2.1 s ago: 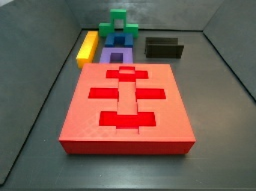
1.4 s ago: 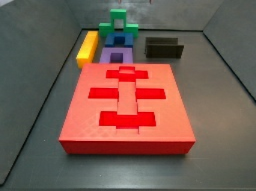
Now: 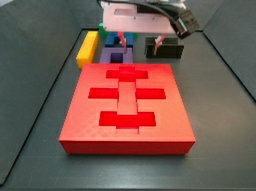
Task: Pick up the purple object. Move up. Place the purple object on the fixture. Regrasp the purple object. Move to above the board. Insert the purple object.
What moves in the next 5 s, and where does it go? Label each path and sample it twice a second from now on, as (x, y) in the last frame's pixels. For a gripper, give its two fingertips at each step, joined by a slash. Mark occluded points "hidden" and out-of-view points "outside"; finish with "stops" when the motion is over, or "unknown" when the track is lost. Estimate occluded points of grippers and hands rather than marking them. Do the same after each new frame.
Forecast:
purple U-shaped block: (116, 58) (116, 58) (118, 58) (120, 57) (121, 57) (121, 57) (121, 55) (120, 46) (120, 42) (131, 26) (144, 10)
gripper: (153, 53)/(126, 52) (146, 57)/(119, 55) (145, 65)/(119, 64) (137, 66)/(126, 66) (138, 66)/(126, 66) (139, 65)/(127, 65) (138, 64)/(126, 63) (138, 51)/(126, 51) (138, 51)/(126, 51) (149, 30)/(136, 30) (164, 8)/(151, 9)

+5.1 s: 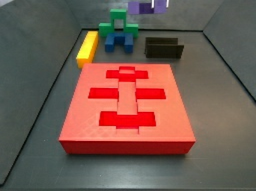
purple U-shaped block: (147, 7) (156, 10) (165, 21) (168, 25) (169, 26) (170, 30) (171, 34) (171, 39) stops
gripper: (167, 6)/(153, 7) (176, 5)/(163, 6) (184, 17)/(171, 19) (188, 19)/(175, 22) (188, 22)/(176, 23) (190, 29)/(179, 30) (191, 33)/(180, 34) (196, 33)/(174, 35) (206, 25)/(178, 28) (218, 19)/(189, 22) (219, 16)/(189, 20)

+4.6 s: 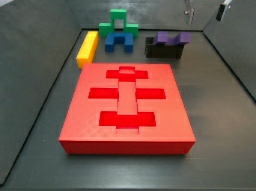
gripper: (219, 19)/(190, 22) (218, 16)/(189, 20) (215, 12)/(186, 15) (210, 15)/(181, 18) (201, 26)/(174, 29) (198, 31)/(172, 32) (203, 38)/(177, 38) (203, 40)/(178, 40) (206, 37)/(180, 36) stops

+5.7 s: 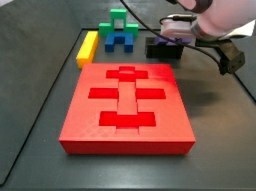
purple U-shaped block: (172, 39) (174, 39) (175, 39) (174, 38) (178, 24) (184, 0) hidden hidden hidden hidden (124, 14)
gripper: (202, 41)/(177, 39) (195, 40)/(183, 40) (194, 41)/(182, 40) (192, 40)/(180, 39) (195, 33)/(183, 32) outside outside outside outside outside outside

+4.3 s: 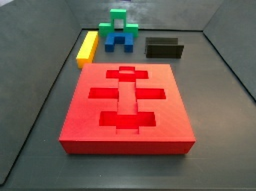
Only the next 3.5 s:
purple U-shaped block: hidden hidden (125, 23) (134, 70) (134, 95) (130, 99) (130, 101) (130, 111)
gripper: outside outside outside (178, 65)/(152, 64) (169, 90)/(145, 89) (164, 91)/(140, 90) (165, 92)/(142, 91) (163, 104)/(141, 102)

